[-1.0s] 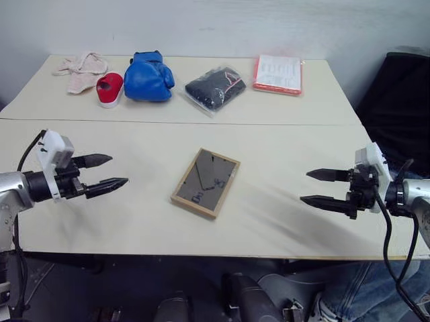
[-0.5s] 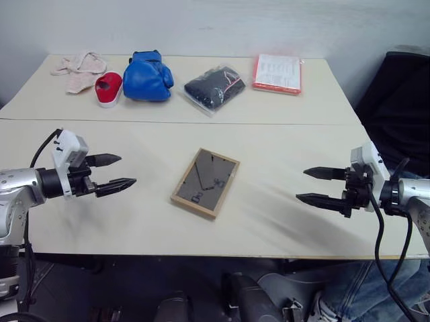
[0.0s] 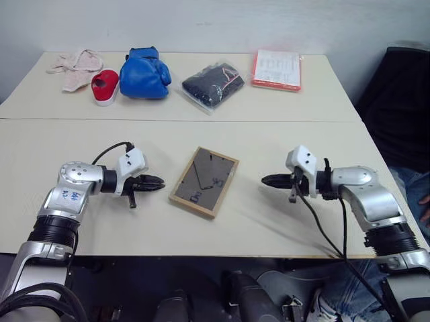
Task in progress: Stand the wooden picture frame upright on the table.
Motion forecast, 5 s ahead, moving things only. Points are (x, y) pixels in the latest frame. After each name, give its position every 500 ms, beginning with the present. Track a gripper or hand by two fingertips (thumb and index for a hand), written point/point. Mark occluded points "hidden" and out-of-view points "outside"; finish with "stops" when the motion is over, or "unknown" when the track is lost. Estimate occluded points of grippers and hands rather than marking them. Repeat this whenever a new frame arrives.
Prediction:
wooden picture frame: (204, 182) (214, 185) (215, 185) (220, 182) (223, 176) (221, 170) (222, 165) (222, 161) (220, 160) (218, 159) (215, 157)
left gripper: (164, 181)/(165, 185) (185, 197)/(186, 199) (181, 201)/(185, 204) (207, 200)/(212, 198) (214, 190)/(217, 188) (212, 184)/(214, 182) (211, 182)/(213, 180) (210, 179)/(213, 178) (208, 178)/(211, 176) (206, 176)/(209, 175) (190, 169)/(197, 174)
right gripper: (262, 179)/(261, 180) (242, 180)/(242, 181) (247, 187)/(247, 188) (240, 189)/(240, 191) (240, 190)/(240, 192) (239, 173)/(235, 187) (232, 153)/(221, 178) (232, 147)/(219, 176) (234, 141)/(225, 162) (236, 135)/(231, 147) (227, 143)/(226, 148)
human hand: (419, 203)/(420, 220) (415, 200)/(416, 217) (416, 201)/(417, 218) (422, 209)/(423, 225) (421, 207)/(421, 224) (419, 205)/(420, 222) (419, 204)/(420, 221) (418, 203)/(419, 219) (414, 199)/(416, 215) (410, 196)/(413, 211) (409, 196)/(412, 211)

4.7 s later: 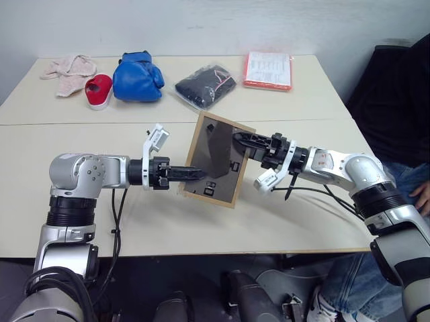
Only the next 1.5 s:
wooden picture frame: (218, 159) (213, 156) (208, 154) (210, 151)
left gripper: (204, 176)/(207, 174) (181, 165)/(190, 173) (157, 154)/(173, 172) (139, 146)/(160, 172)
right gripper: (233, 136)/(231, 141) (224, 147)/(222, 154) (214, 158)/(213, 166) (211, 168)/(209, 180)

